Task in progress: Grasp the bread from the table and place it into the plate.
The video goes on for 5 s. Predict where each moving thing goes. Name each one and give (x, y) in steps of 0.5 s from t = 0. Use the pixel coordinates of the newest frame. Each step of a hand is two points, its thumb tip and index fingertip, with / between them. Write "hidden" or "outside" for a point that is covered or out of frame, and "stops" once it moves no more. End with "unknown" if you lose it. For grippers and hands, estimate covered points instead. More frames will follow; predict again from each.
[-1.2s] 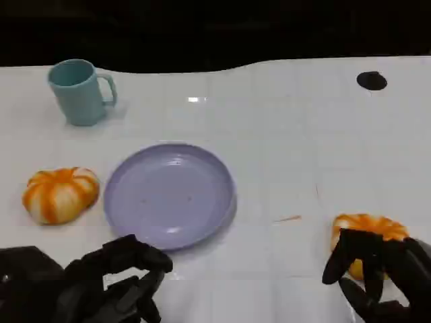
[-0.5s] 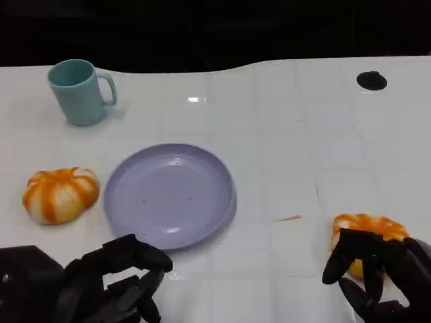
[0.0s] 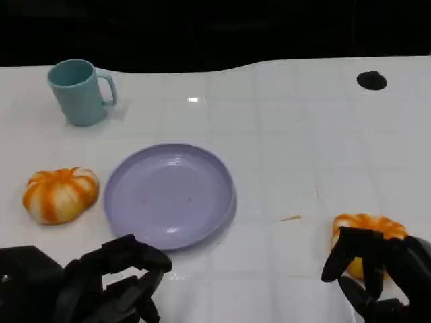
orange striped bread roll: (370, 246) (370, 246) (370, 246) (370, 246) (370, 246) (370, 245) (371, 234) (367, 220) (331, 201) (278, 189) (227, 184)
left robot hand: (160, 272)/(169, 268) (158, 273)/(167, 269) (159, 274)/(167, 270) (161, 275)/(169, 271) (161, 276)/(170, 273) (163, 278)/(171, 274) (165, 277)/(173, 273) (167, 274)/(175, 271) stops
right robot hand: (339, 278)/(325, 278) (344, 283)/(321, 250) (354, 289)/(323, 224) (364, 293)/(330, 211) (366, 290)/(334, 220) (363, 276)/(334, 220) (355, 261)/(335, 219) (346, 248)/(332, 216) (310, 230)/(300, 202) (260, 217)/(251, 192) (211, 211)/(200, 188)

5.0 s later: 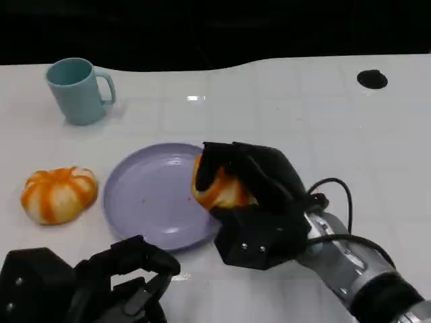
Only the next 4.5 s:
orange striped bread roll: (227, 184) (200, 188) (189, 199) stops
right robot hand: (211, 211)/(200, 188) (186, 211)/(170, 184) (183, 222)/(161, 166) (199, 228)/(177, 163) (227, 236)/(206, 180) (273, 250)/(256, 225) (319, 269)/(304, 266) (344, 279)/(329, 282) (349, 279)/(334, 280) (350, 277)/(336, 278)

